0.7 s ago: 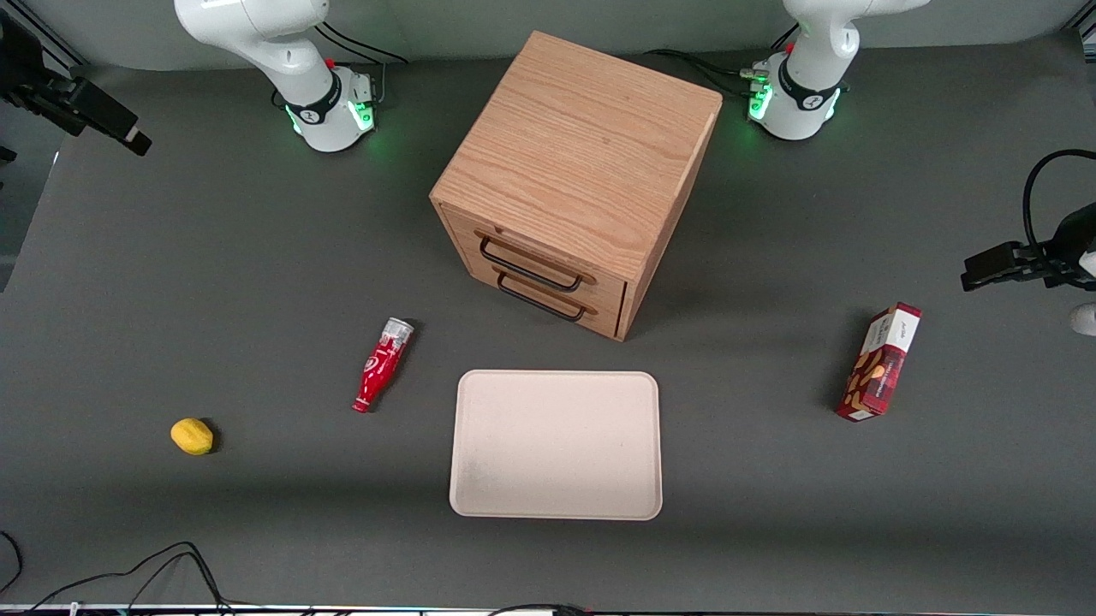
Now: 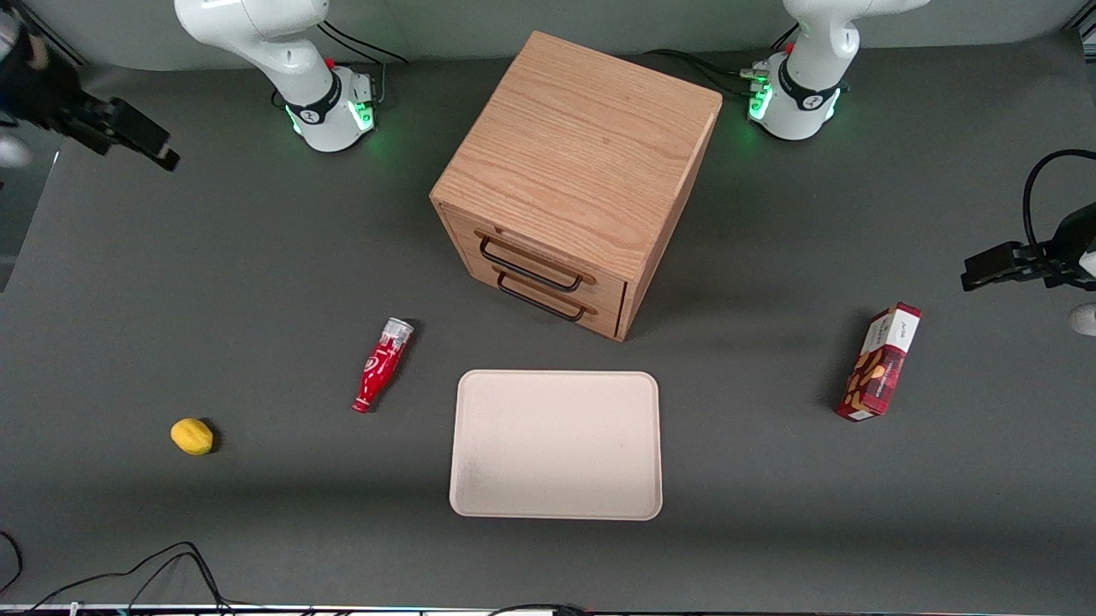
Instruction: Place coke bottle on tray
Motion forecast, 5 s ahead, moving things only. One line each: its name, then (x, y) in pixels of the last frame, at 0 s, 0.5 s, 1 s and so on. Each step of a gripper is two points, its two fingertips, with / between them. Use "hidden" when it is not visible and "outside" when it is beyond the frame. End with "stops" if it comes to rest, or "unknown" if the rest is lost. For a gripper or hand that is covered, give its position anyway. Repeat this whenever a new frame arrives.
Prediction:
red coke bottle: (384, 363) (384, 363) (384, 363) (384, 363) (379, 366) (345, 373) (406, 406) (463, 427) (475, 429) (485, 429) (494, 431)
gripper: (116, 154)/(178, 168) (278, 302)/(326, 327) (354, 359)/(390, 385) (372, 349)/(404, 371) (382, 352)/(402, 366) (339, 355)/(365, 368) (403, 389)/(434, 393) (459, 417)/(485, 418) (468, 417)/(493, 417) (452, 421)/(497, 422) (452, 421)/(496, 421)

